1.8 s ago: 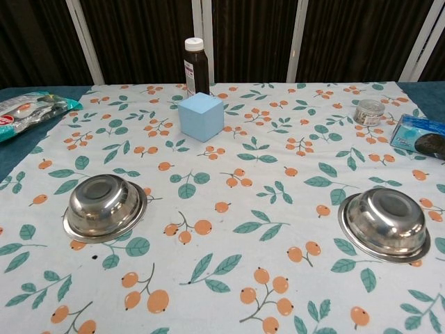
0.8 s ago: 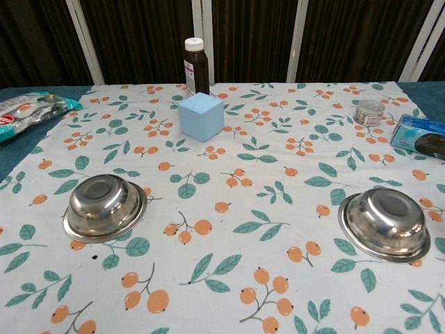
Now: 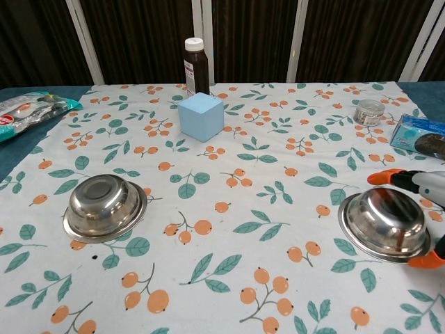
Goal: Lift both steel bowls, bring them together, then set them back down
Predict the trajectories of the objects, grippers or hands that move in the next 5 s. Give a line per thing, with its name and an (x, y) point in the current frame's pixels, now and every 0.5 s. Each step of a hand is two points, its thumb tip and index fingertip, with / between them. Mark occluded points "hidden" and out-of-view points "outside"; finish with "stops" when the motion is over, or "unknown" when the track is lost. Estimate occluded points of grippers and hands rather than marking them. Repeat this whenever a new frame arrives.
steel bowl: (105, 209) (105, 209) (105, 209) (105, 209) (105, 209) (105, 209) (105, 209) (105, 209) (105, 209) (107, 210) (105, 194)
steel bowl: (385, 225) (381, 226) (377, 228) (372, 215) (381, 173) (405, 134) (413, 128) (417, 121) (422, 117) (426, 117) (425, 115)
left robot hand: outside outside outside outside outside outside (60, 224)/(108, 153) (80, 237)/(127, 169) (95, 238)/(139, 172) (104, 241)/(142, 183) (105, 224)/(138, 170)
right robot hand: (410, 262)/(369, 180) (397, 261)/(359, 188) (386, 262)/(349, 193) (379, 248)/(346, 181) (388, 207)/(355, 137) (411, 169)/(377, 98) (418, 163)/(386, 94) (421, 155)/(389, 85) (426, 151)/(394, 82) (429, 151)/(398, 83) (427, 147)/(398, 79)

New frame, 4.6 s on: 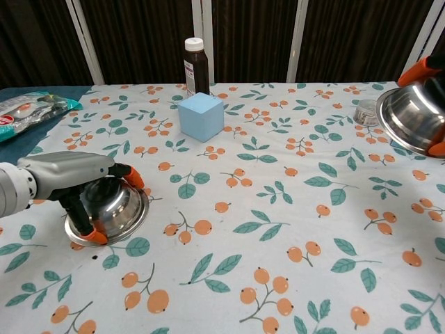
steel bowl: (107, 211) (104, 188) (99, 119) (86, 64) (93, 31) (121, 33) (153, 42) (186, 48) (201, 49) (209, 49) (198, 43)
steel bowl: (427, 118) (424, 114) (407, 62) (393, 23) (366, 16) (330, 35) (296, 45) (272, 38) (262, 43) (256, 50) (264, 29)
left robot hand: (106, 241)/(142, 186) (105, 217)/(137, 164) (102, 141)/(125, 85) (90, 74)/(105, 28) (95, 28)/(105, 0) (128, 34)/(130, 0) (169, 55)/(165, 0) (203, 71)/(200, 0) (219, 72)/(218, 0) (229, 74)/(227, 0) (218, 71)/(216, 0)
right robot hand: (430, 151)/(398, 83) (426, 145)/(398, 77) (406, 92)/(394, 22) (403, 32)/(395, 5) (385, 4)/(375, 0) (349, 15)/(339, 0) (307, 30)/(305, 0) (276, 20)/(278, 0) (260, 27)/(267, 0) (254, 30)/(263, 0) (272, 4)/(271, 0)

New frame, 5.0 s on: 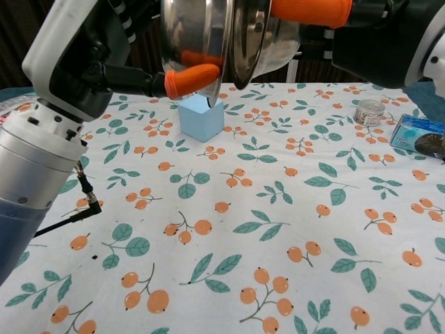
steel bowl: (198, 42) (202, 49) (207, 49) (201, 46) (149, 32) (98, 63) (54, 145) (75, 186) (99, 207) (103, 211) (103, 211)
steel bowl: (264, 29) (266, 29) (264, 42) (273, 48) (325, 33) (389, 69) (404, 135) (399, 185) (390, 205) (381, 217) (380, 220)
left robot hand: (218, 70)/(216, 0) (221, 79)/(221, 0) (227, 81)/(228, 0) (221, 77)/(221, 0) (169, 60)/(168, 0) (102, 103)/(132, 17) (53, 177)/(93, 116) (74, 214)/(111, 160) (100, 229)/(143, 162) (101, 218)/(147, 136) outside
right robot hand: (272, 4)/(271, 0) (274, 3)/(273, 0) (267, 20)/(272, 0) (274, 27)/(280, 0) (338, 21)/(325, 3) (397, 100)/(361, 29) (424, 170)/(364, 106) (424, 217)/(359, 159) (416, 235)/(354, 177) (410, 232)/(349, 165) (438, 169)/(419, 99)

